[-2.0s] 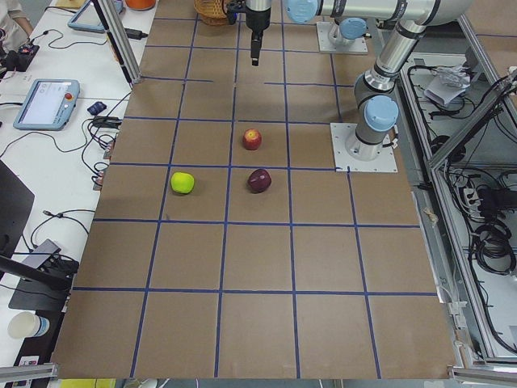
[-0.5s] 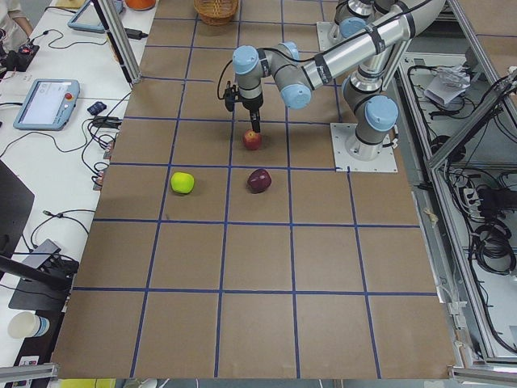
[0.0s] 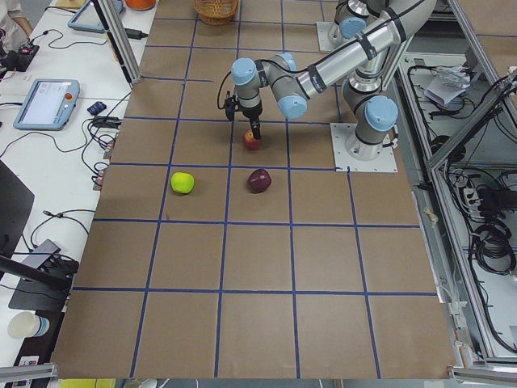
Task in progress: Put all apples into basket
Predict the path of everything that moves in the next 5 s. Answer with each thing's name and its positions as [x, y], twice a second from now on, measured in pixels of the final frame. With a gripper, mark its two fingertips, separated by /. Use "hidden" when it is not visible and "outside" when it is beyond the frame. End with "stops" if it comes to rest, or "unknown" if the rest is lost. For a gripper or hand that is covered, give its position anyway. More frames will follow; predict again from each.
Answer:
red-yellow apple: [252, 139] [252, 140] [251, 138] [249, 113] [246, 88] [246, 78] [246, 78] hidden hidden hidden [245, 77]
robot's left gripper: [259, 139]/[256, 121] [257, 145]/[254, 128] [255, 147]/[253, 131] [250, 126]/[248, 113] [248, 91]/[247, 79] [252, 83]/[250, 71] [246, 81]/[243, 66] [241, 101]/[239, 86] [262, 152]/[254, 135] [266, 171]/[256, 153] [263, 177]/[256, 158]
robot's right gripper: outside outside outside outside outside outside outside [253, 12]/[260, 2] [243, 40]/[254, 33] [242, 66]/[252, 57] [239, 77]/[249, 67]

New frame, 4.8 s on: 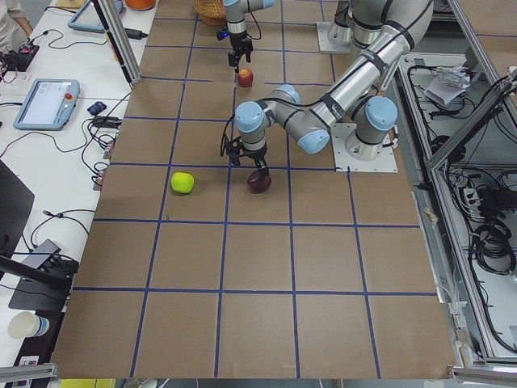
red-yellow apple: [246, 78] [245, 76] [244, 75] [243, 74] hidden hidden hidden [212, 2] stops
dark red apple: [259, 180] [259, 180] [259, 180] [259, 180] [258, 181] [257, 182] [250, 158] [243, 110] [243, 86] [244, 79] [244, 75]
robot's left gripper: [264, 175]/[255, 156] [263, 181]/[256, 162] [265, 186]/[259, 167] [265, 188]/[260, 170] [266, 190]/[261, 172] [264, 191]/[261, 173] [256, 174]/[254, 157] [246, 112]/[242, 99] [253, 82]/[248, 69] [252, 82]/[247, 68] [239, 82]/[236, 66]
robot's right gripper: [239, 73]/[249, 64] [240, 80]/[250, 70] [241, 81]/[250, 71] [237, 71]/[245, 63] [221, 31]/[229, 24] outside outside [208, 1]/outside [216, 2]/outside [218, 0]/outside outside

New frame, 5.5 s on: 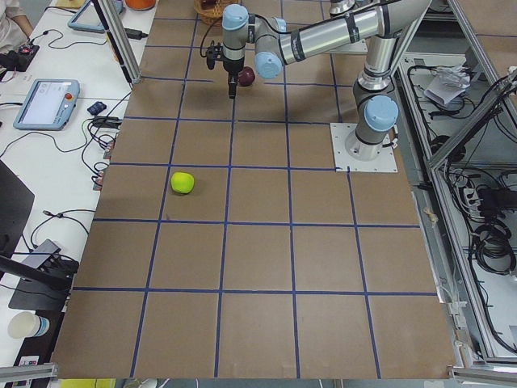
dark red apple: [246, 76] [246, 76] [246, 76] [246, 76] [246, 76] [246, 76] [242, 71] [239, 66] hidden hidden hidden
green apple: [183, 183] [183, 183] [183, 183] [183, 183] [183, 183] [183, 183] [182, 182] [187, 165] [199, 126] [211, 87] [222, 68]
robot's left gripper: [231, 104]/[233, 87] [219, 140]/[228, 122] [201, 159]/[210, 139] [181, 179]/[188, 157] [174, 189]/[181, 167] [178, 193]/[184, 172] [181, 195]/[185, 174] [181, 174]/[184, 157] [191, 114]/[190, 100] [207, 77]/[204, 64] [223, 74]/[222, 63]
robot's right gripper: outside [210, 31]/[219, 22] [223, 62]/[228, 51] [235, 76]/[237, 64] [240, 82]/[241, 69] [247, 85]/[246, 73] [247, 84]/[246, 71] [233, 61]/[233, 49] [217, 13]/[220, 3] outside [218, 2]/outside

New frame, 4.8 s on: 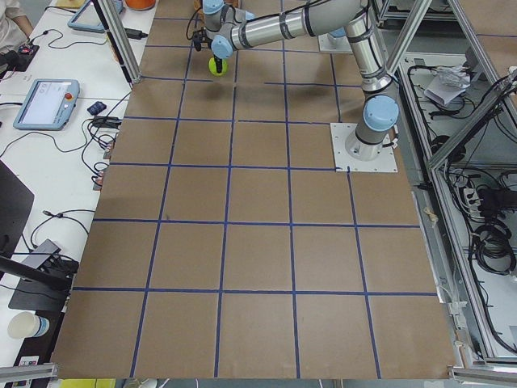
green apple: [218, 65] [223, 70] [225, 73] [225, 73] [225, 73] [225, 73] [225, 73] [225, 70] [220, 55] [216, 41] [215, 28]
robot's left gripper: [218, 73]/[217, 61] [225, 73]/[223, 60] [220, 66]/[218, 51] [222, 69]/[223, 53] [234, 76]/[237, 60] [237, 64]/[240, 48] [236, 52]/[241, 37] [233, 54]/[239, 38] [235, 56]/[240, 40] stops
robot's right gripper: [218, 0]/outside [221, 2]/outside outside [210, 19]/[219, 9] [212, 47]/[223, 38] [218, 71]/[229, 62] [220, 74]/[229, 64] [224, 77]/[228, 66] [226, 84]/[230, 73] [220, 70]/[223, 62] [212, 20]/[216, 12]

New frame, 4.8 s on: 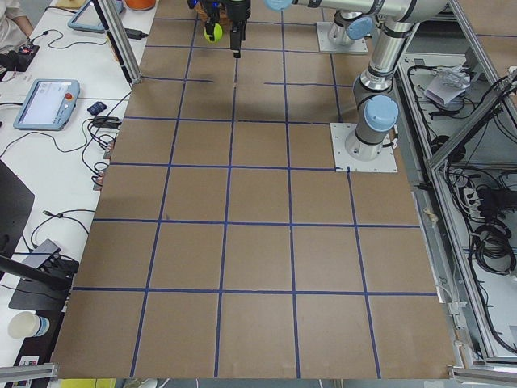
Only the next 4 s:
green apple: [213, 32] [217, 22] [220, 12] [221, 7] stops
robot's right gripper: [213, 42]/[217, 34] [214, 3]/outside [218, 4]/outside [219, 2]/outside outside outside outside outside outside

